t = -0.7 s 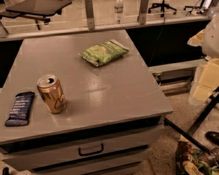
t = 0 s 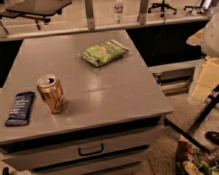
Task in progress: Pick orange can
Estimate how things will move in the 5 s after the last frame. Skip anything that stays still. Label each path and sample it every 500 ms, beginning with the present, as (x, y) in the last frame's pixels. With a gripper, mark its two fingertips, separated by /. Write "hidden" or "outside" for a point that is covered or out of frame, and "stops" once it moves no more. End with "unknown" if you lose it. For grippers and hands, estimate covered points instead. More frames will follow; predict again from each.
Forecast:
robot gripper: (187, 42)/(192, 102) (144, 38)/(152, 98) (101, 34)/(111, 94) (71, 33)/(82, 92) (66, 40)/(73, 95) (61, 46)/(65, 98) (54, 51)/(59, 102) (45, 56)/(52, 107) (43, 59)/(49, 110) (46, 61)/(49, 114) (45, 63)/(46, 114)

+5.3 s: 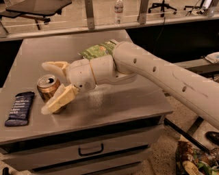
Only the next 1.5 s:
orange soda can: (52, 94) (51, 95) (48, 88) (46, 81)
robot gripper: (43, 65)/(43, 112) (36, 76)/(36, 101) (32, 70)/(32, 91) (29, 62)/(28, 82)

